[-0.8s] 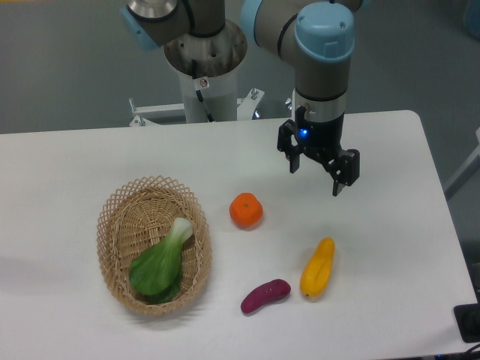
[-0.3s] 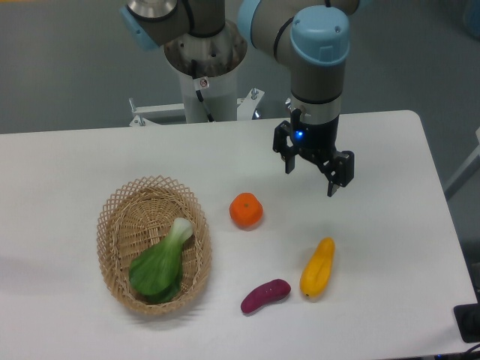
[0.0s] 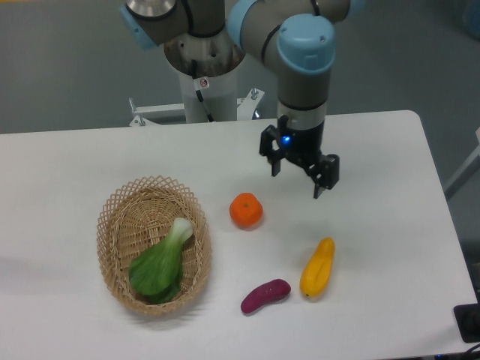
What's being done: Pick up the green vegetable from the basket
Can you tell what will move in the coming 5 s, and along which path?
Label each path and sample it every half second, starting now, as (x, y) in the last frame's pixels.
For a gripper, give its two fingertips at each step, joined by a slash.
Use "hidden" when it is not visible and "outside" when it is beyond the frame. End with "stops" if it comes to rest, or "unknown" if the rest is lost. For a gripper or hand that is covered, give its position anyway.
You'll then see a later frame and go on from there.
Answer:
green bok choy: (161, 265) (161, 265) (161, 265) (160, 265) (159, 265) (158, 266) (159, 267) (188, 261) (235, 239) (271, 221) (276, 218)
gripper: (317, 192)/(279, 172) (254, 221)/(215, 204) (195, 240)/(160, 224) (188, 251)/(156, 234) (187, 252)/(157, 235) (178, 249)/(167, 243) (177, 248)/(167, 242) (202, 242)/(191, 237) (267, 219)/(254, 212) (294, 201)/(281, 194) (296, 199)/(283, 192)

